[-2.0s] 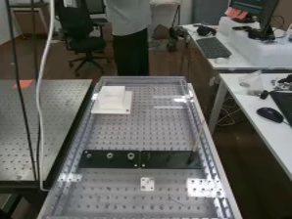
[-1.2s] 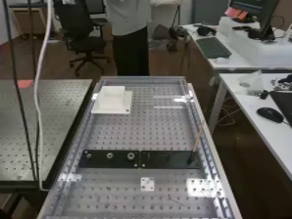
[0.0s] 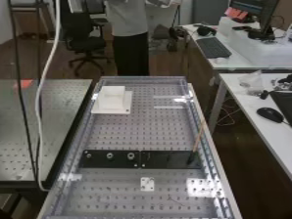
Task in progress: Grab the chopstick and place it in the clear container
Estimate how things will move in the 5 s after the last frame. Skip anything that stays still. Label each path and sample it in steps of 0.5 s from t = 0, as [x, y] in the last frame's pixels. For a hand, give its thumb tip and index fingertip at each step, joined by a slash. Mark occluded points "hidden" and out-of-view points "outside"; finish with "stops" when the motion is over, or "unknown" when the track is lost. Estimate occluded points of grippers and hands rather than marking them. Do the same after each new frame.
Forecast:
five-fingered robot hand: outside [148, 39]/[187, 28] [159, 64]/[197, 60] [179, 98]/[213, 105] [186, 100]/[213, 105] [188, 110]/[213, 115] [190, 120]/[214, 124] [190, 119]/[215, 124] [193, 120]/[215, 125] [195, 120]/[212, 123] [195, 121]/[210, 122]
human hand, gloved on the left: outside outside [162, 9]/[167, 11] [166, 16]/[173, 20] [168, 17]/[175, 21] [172, 23]/[180, 27] [176, 28]/[185, 32] stops
human hand, bare on the right: outside outside [164, 25]/[163, 32] [162, 29]/[159, 37] [161, 30]/[157, 37] [160, 32]/[156, 37] stops

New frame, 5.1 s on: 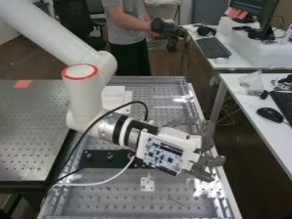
wooden chopstick: [197, 140] [197, 140] [197, 140] [196, 140] [195, 140] [195, 140] [196, 138] [198, 134] [200, 125] hidden hidden
five-fingered robot hand: [195, 121]/[209, 122] [195, 124]/[209, 123] [194, 126]/[208, 124] [195, 126]/[203, 124] [195, 127]/[201, 124] [194, 129]/[201, 126] [196, 127]/[202, 124] [199, 123]/[205, 121] [201, 116]/[207, 113] [197, 86]/[204, 84] [185, 67]/[191, 65]
human hand, gloved on the left: [178, 29]/[186, 33] [178, 29]/[186, 33] [179, 30]/[186, 33] [179, 30]/[186, 33] [180, 31]/[185, 33] [180, 31]/[185, 34] [179, 30]/[184, 32] [178, 27]/[182, 29] [176, 18]/[180, 20] [173, 7]/[176, 10] [169, 4]/[171, 7]
human hand, bare on the right: [159, 33]/[156, 37] [159, 33]/[156, 37] [158, 33]/[156, 37] [158, 33]/[156, 38] [158, 34]/[156, 38] [158, 34]/[156, 38] [159, 33]/[156, 38] [160, 32]/[157, 38] [162, 29]/[159, 37] stops

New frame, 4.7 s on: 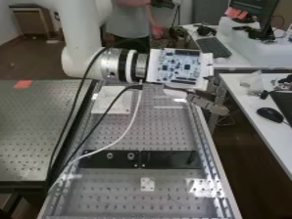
five-fingered robot hand: [195, 72]/[201, 70] [178, 64]/[184, 62] [171, 73]/[176, 73] [169, 79]/[174, 80] [168, 85]/[173, 86] [167, 89]/[173, 90] [167, 89]/[173, 91] [165, 91]/[171, 92] [164, 91]/[171, 93] [164, 89]/[174, 93] [166, 82]/[183, 87]
human hand, gloved on the left: [171, 3]/[174, 6] [167, 5]/[170, 8] [164, 8]/[167, 11] [164, 9]/[166, 12] [163, 10]/[166, 13] [163, 11]/[165, 13] [163, 11]/[165, 14] [162, 12]/[164, 15] [162, 12]/[164, 15] [163, 10]/[166, 13] [166, 6]/[170, 10]

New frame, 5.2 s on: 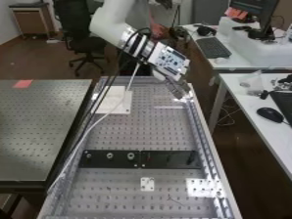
five-fingered robot hand: [168, 77]/[188, 84] [177, 48]/[208, 46] [162, 25]/[198, 22] [145, 25]/[186, 21] [131, 40]/[182, 32] [130, 35]/[182, 27] [137, 32]/[188, 23] [139, 28]/[190, 15] [144, 26]/[196, 15] [147, 25]/[199, 14] [149, 29]/[199, 19]
human hand, bare on the right: [164, 29]/[161, 37] outside outside [166, 31]/[163, 38] outside [176, 36]/[173, 43] [185, 35]/[183, 43] [191, 38]/[192, 44] [203, 47]/[214, 49] stops

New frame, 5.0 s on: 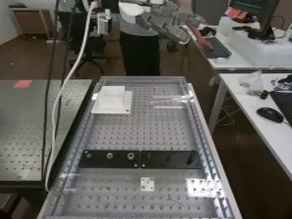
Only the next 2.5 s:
human hand, bare on the right: [203, 47]/[214, 49] [203, 47]/[214, 49] [203, 47]/[214, 47] [204, 46]/[215, 46] [204, 46]/[216, 44] [173, 44]/[173, 49]

